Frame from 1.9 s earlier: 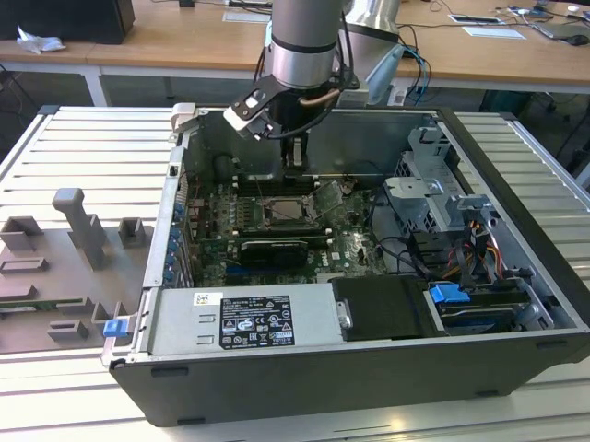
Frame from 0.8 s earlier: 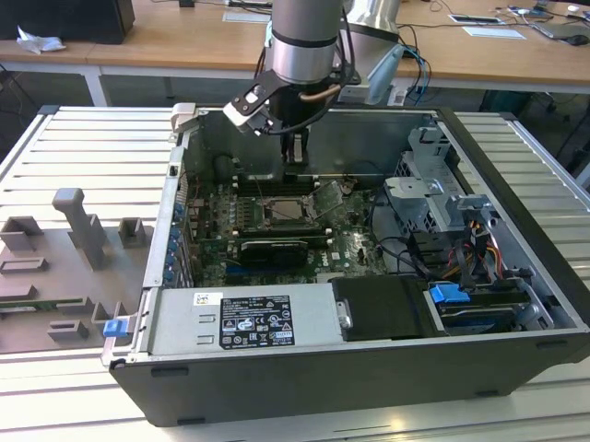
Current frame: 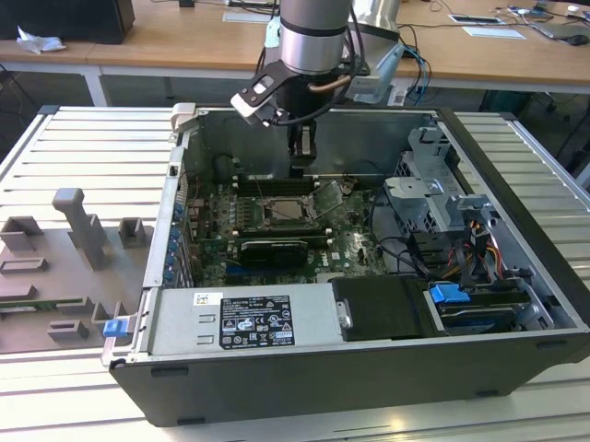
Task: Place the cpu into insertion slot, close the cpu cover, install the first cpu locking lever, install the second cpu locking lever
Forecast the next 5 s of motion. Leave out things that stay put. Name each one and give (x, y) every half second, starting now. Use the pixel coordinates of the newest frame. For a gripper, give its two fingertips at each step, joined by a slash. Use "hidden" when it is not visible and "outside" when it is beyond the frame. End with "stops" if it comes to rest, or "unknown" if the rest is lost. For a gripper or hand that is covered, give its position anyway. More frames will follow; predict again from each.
gripper: (295, 179)/(295, 178) (299, 178)/(299, 178) (302, 178)/(302, 178) (305, 178)/(305, 178) (310, 178)/(310, 178) (314, 178)/(314, 178) (321, 178)/(321, 178) (326, 178)/(326, 178) (331, 178)/(331, 177) (335, 178)/(335, 177) (344, 178)/(344, 178)

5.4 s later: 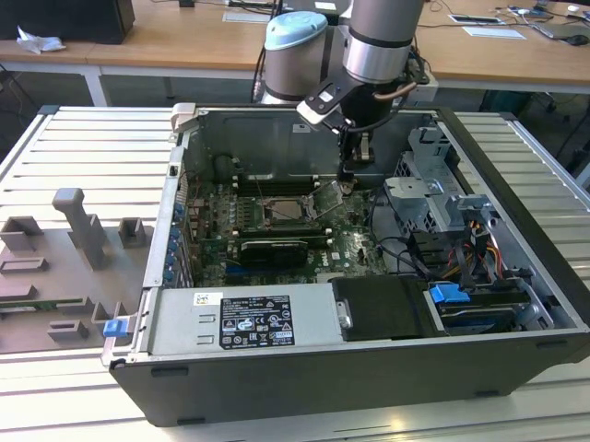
gripper: (345, 182)/(345, 182) (346, 184)/(345, 184) (350, 185)/(350, 184) (352, 187)/(352, 187) (351, 192)/(351, 192) (350, 193)/(350, 192) (352, 192)/(351, 192) (353, 193)/(353, 193) (346, 193)/(346, 193) (340, 194)/(340, 193) (338, 194)/(338, 193)

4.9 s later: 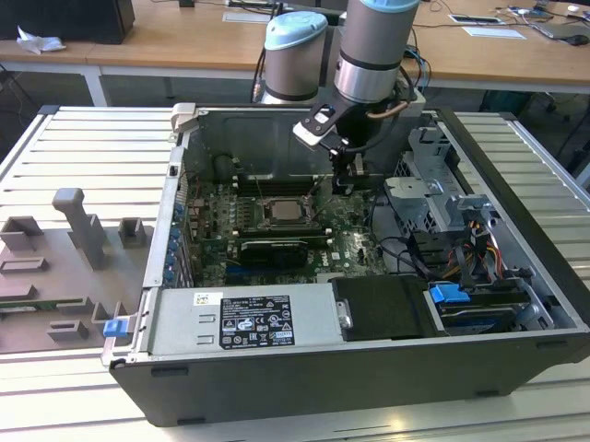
gripper: (338, 194)/(338, 193) (336, 194)/(336, 193) (334, 194)/(334, 194) (333, 194)/(333, 194) (332, 194)/(332, 194) (331, 194)/(331, 194) (329, 194)/(329, 194) (328, 194)/(327, 194) (326, 194)/(326, 194) stops

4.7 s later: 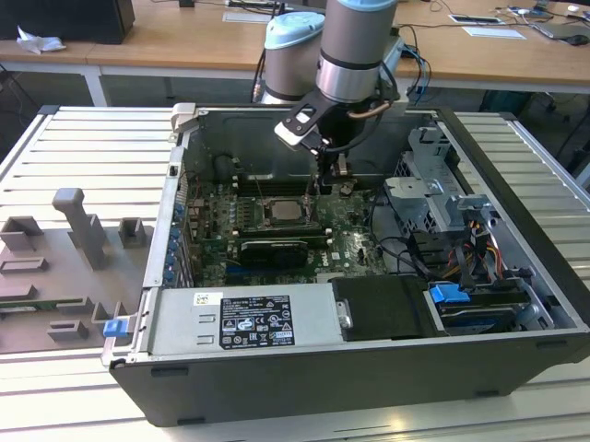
metal CPU socket cover: (309, 195) (307, 196) (306, 196) (300, 200) (288, 210) stops
gripper: (324, 194)/(324, 194) (322, 194)/(322, 194) (320, 194)/(320, 194) (318, 194)/(318, 194) (315, 194)/(315, 194) (313, 194)/(313, 194) (312, 195)/(312, 194) (309, 195)/(309, 194) (306, 195)/(306, 194) (302, 195)/(302, 195) (299, 195)/(299, 195)

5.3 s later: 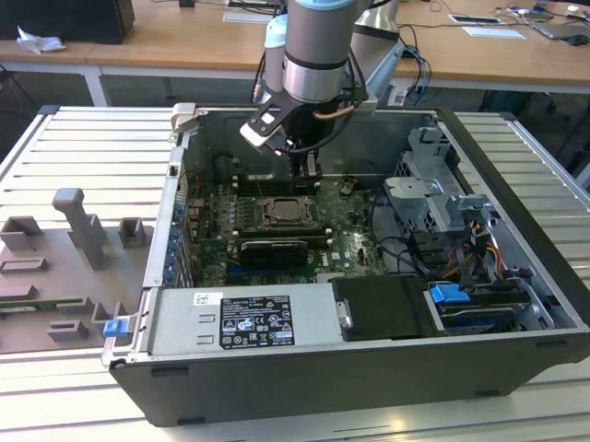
gripper: (298, 196)/(298, 195) (291, 197)/(291, 197) (287, 197)/(287, 197) (284, 197)/(284, 197) (283, 197)/(283, 197) (283, 196)/(283, 195) (283, 194)/(283, 194) (283, 193)/(283, 192) (283, 189)/(283, 189) stops

